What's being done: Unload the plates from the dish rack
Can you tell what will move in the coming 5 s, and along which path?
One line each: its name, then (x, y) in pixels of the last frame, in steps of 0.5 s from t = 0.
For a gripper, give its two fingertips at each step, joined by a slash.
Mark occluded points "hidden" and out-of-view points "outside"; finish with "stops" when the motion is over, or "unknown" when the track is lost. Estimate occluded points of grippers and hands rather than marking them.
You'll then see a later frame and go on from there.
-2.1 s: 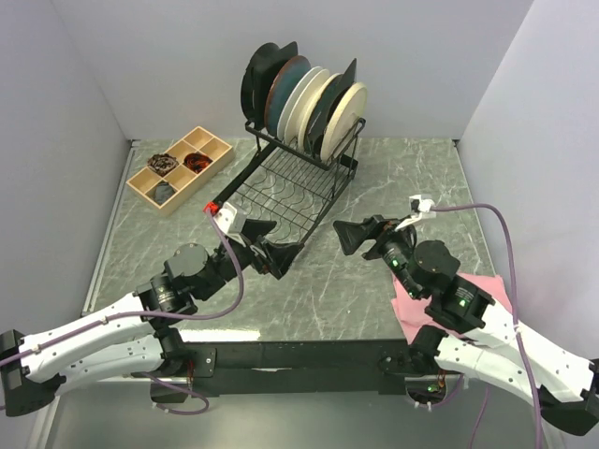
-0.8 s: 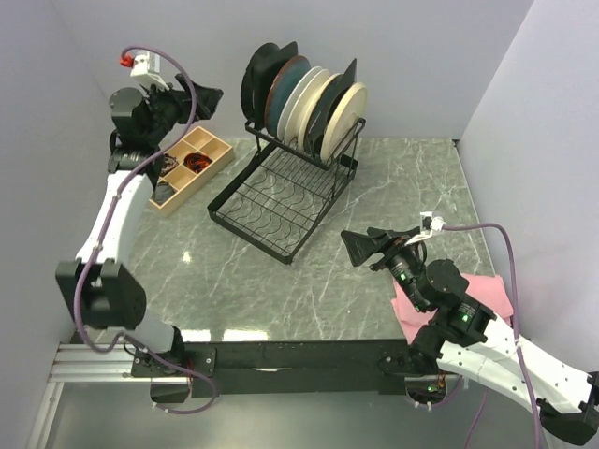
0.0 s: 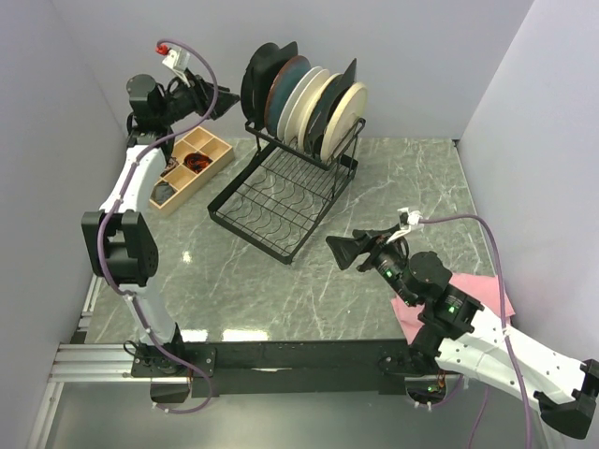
robot's left gripper: (229, 92)/(239, 98) (239, 96)/(245, 102) (247, 94)/(251, 99) (252, 94)/(255, 98) (253, 96)/(254, 97) (253, 93)/(254, 95) (252, 90)/(254, 93) (251, 81)/(255, 87) (245, 73)/(250, 79) (245, 66)/(250, 71) (253, 69)/(257, 73)

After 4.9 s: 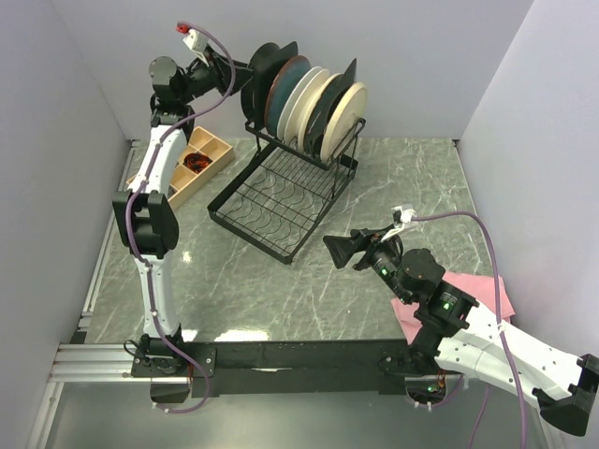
robot's left gripper: (252, 69)/(256, 73) (255, 70)/(257, 73) (256, 74)/(256, 74) (255, 71)/(256, 71) (256, 69)/(256, 69) (256, 69)/(256, 69) (256, 68)/(256, 68) (256, 68)/(256, 68) (257, 68)/(257, 68) (254, 62)/(255, 62) (254, 57)/(254, 57)

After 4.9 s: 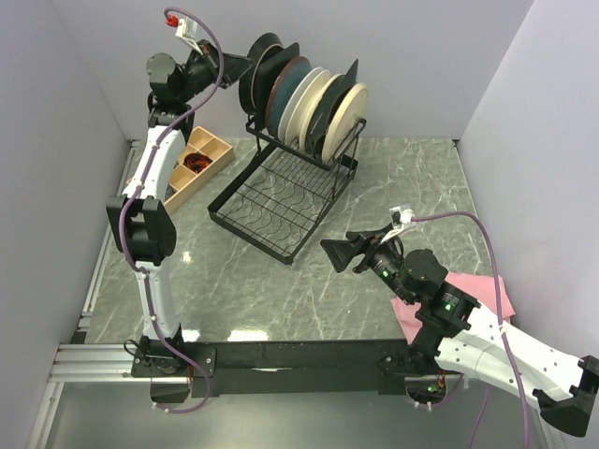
round cream plate with dark red rim: (261, 74) (260, 68) (255, 60) (248, 59) (229, 67) (184, 121) (155, 201) (148, 253) (139, 263) stops
robot's left gripper: (254, 61)/(255, 61) (253, 55)/(253, 55) (249, 46)/(250, 46) (244, 36)/(244, 36) (227, 51)/(227, 51) (195, 104)/(195, 104) (173, 203)/(174, 203) (160, 229)/(161, 229) (153, 234)/(153, 234) (157, 240)/(161, 238) (146, 233)/(170, 220)

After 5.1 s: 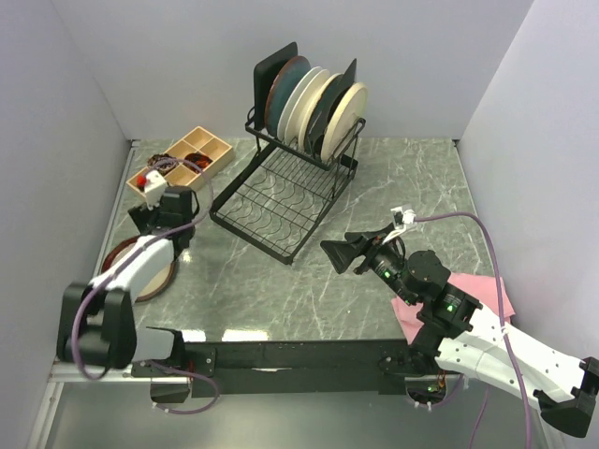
robot's left gripper: (146, 226)/(173, 211) (184, 177)/(214, 172) (218, 119)/(242, 121) (245, 92)/(254, 95) (255, 83)/(261, 87) (261, 80)/(266, 84) (268, 81)/(270, 83) (269, 80)/(270, 81) (274, 78)/(275, 79) (275, 76)/(276, 77) (276, 71)/(277, 72)

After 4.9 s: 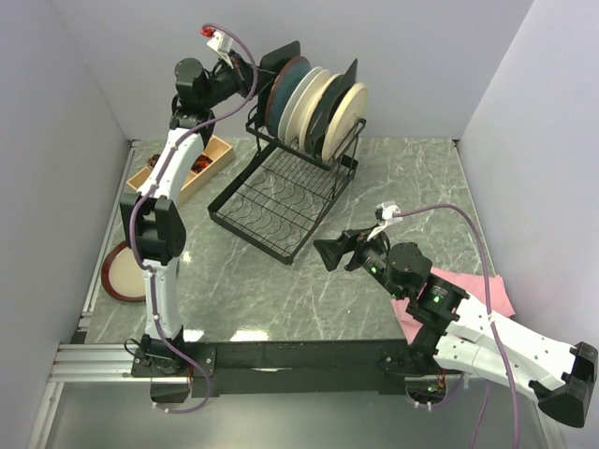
black square floral plate: (278, 82) (275, 76) (270, 76) (265, 77) (259, 79) (254, 83) (238, 82) (214, 142) (209, 199) (210, 242) (217, 264)
robot's left gripper: (276, 73)/(276, 74) (275, 64)/(276, 65) (272, 69)/(273, 69) (267, 64)/(268, 65) (261, 72)/(263, 73) (257, 74)/(259, 75) (241, 69)/(243, 70) (220, 123)/(222, 124) (214, 193)/(216, 193) (213, 222)/(215, 222) (231, 243)/(233, 243)

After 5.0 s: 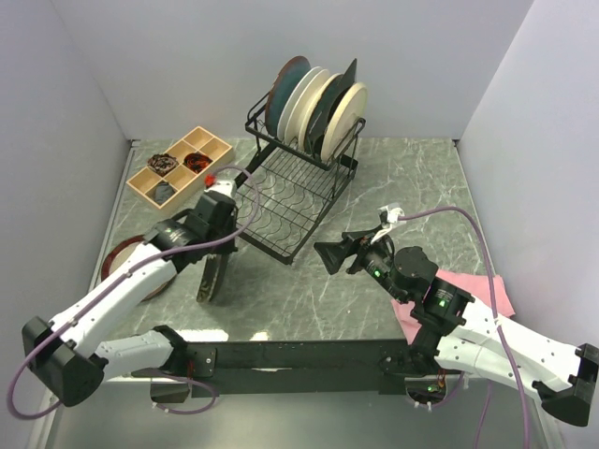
black square floral plate: (217, 264) (221, 272) (225, 278) (223, 284) (223, 287) stops
robot's left gripper: (230, 242)/(231, 242) (246, 253)/(247, 253) (256, 258)/(258, 259) (256, 270)/(261, 272) (253, 274)/(264, 277) (250, 281)/(265, 283) (239, 279)/(268, 278) (261, 250)/(291, 254) (259, 186)/(288, 193) (224, 96)/(246, 96) (257, 92)/(269, 96)

